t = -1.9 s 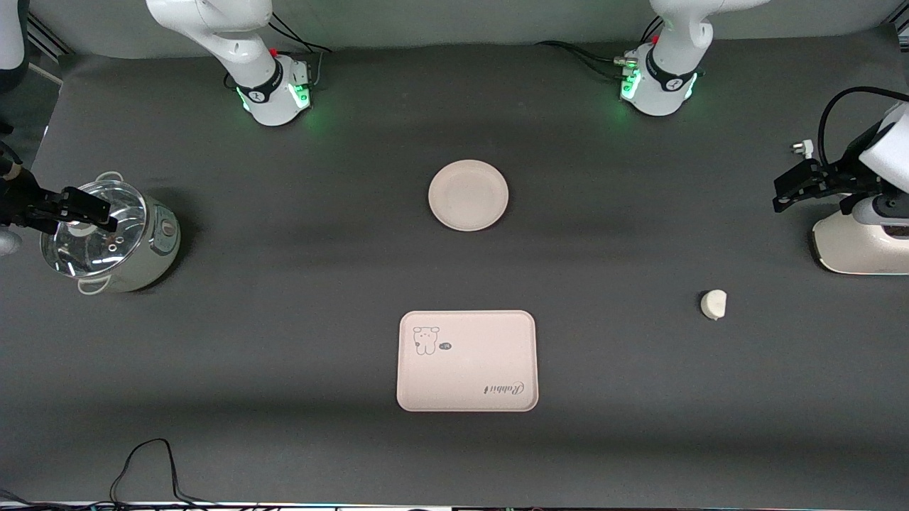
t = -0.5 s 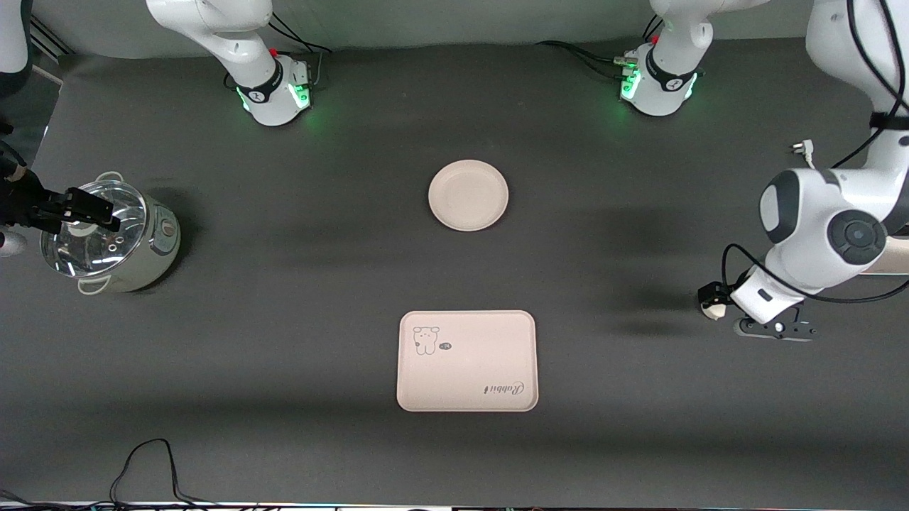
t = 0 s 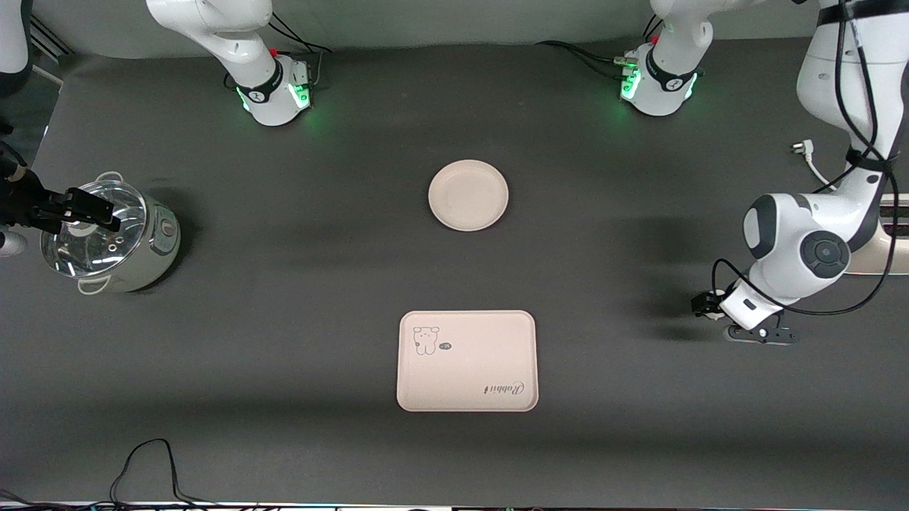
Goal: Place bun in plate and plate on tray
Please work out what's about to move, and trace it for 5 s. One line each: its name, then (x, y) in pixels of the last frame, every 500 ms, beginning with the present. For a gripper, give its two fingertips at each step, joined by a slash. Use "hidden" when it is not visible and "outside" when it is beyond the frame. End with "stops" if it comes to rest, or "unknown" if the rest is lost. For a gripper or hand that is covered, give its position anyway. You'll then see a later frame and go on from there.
small white bun: (714, 304) (714, 304) (703, 293) hidden hidden hidden hidden hidden hidden hidden (490, 204)
robot's left gripper: (698, 313)/(738, 316) (695, 309)/(718, 310) (703, 302)/(710, 303) (614, 245)/(619, 245) (489, 202)/(493, 202) (465, 202)/(469, 202) (464, 211)/(482, 207) (456, 211)/(490, 204) (453, 214)/(488, 208) (477, 245)/(516, 237) (589, 277)/(640, 273)
robot's right gripper: (62, 228)/(116, 227) (62, 228)/(116, 227) (62, 228)/(116, 226) (62, 228)/(116, 226) (62, 227)/(116, 225) (66, 226)/(121, 223) (67, 226)/(121, 223) (67, 226)/(121, 223) (67, 226)/(122, 223) (67, 226)/(121, 223) (129, 220)/(182, 220)

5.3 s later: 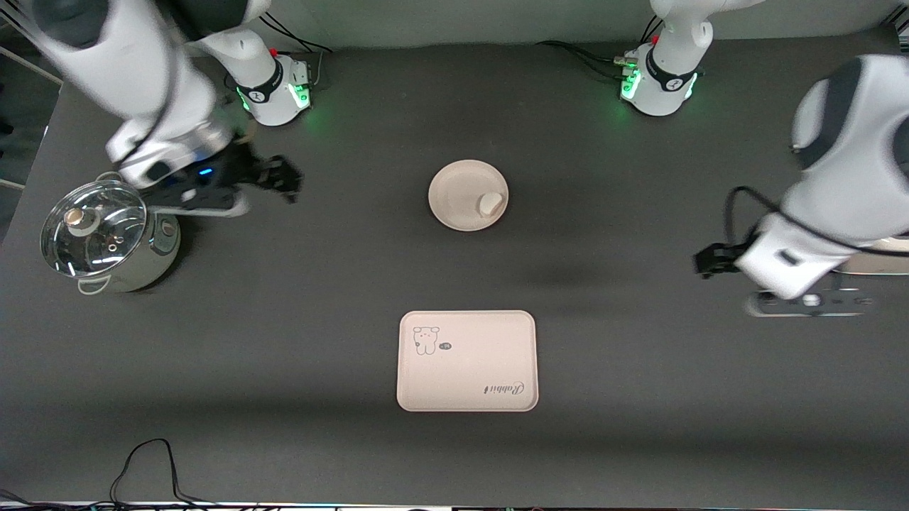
robot's left gripper: (702, 274)/(761, 271) (769, 268)/(831, 268) (796, 244)/(860, 243) (786, 237)/(851, 237) (785, 244)/(850, 244) (791, 247)/(856, 246) (800, 251)/(863, 249) (798, 252)/(861, 250) (784, 256)/(844, 255) (787, 246)/(848, 244) (782, 240)/(844, 240)
robot's right gripper: (233, 197)/(286, 200) (358, 144)/(409, 147) (391, 146)/(439, 145) (400, 199)/(439, 196) (407, 200)/(442, 196) (412, 200)/(445, 197) (421, 201)/(440, 199) (429, 201)/(433, 201) (429, 200)/(431, 200) (417, 183)/(419, 182) (420, 203)/(421, 203)

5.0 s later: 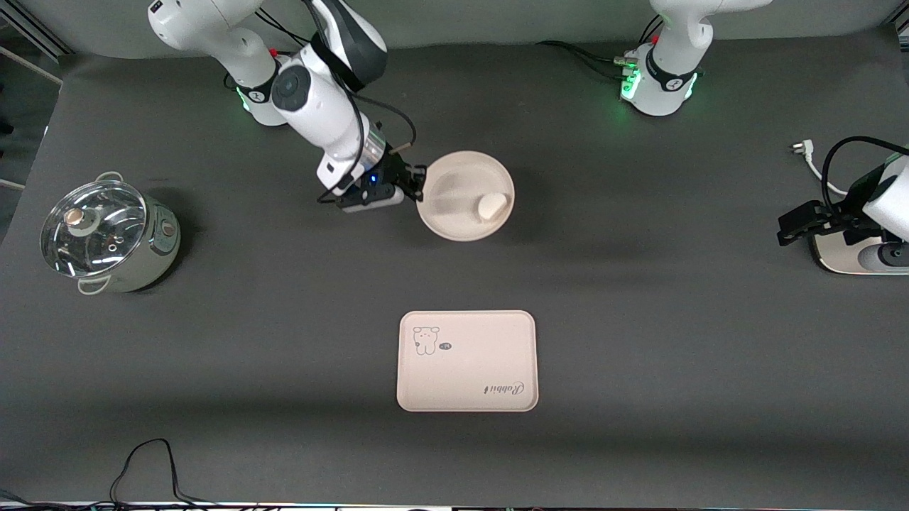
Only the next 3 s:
small white bun: (491, 206) (503, 303) (500, 369) (497, 376) stops
round beige plate: (466, 196) (474, 289) (473, 354) stops
robot's right gripper: (419, 200)/(420, 200) (426, 291)/(427, 290) (424, 352)/(426, 352) (430, 357)/(432, 358) (424, 360)/(442, 361) (336, 318)/(379, 320) (132, 232)/(183, 232)

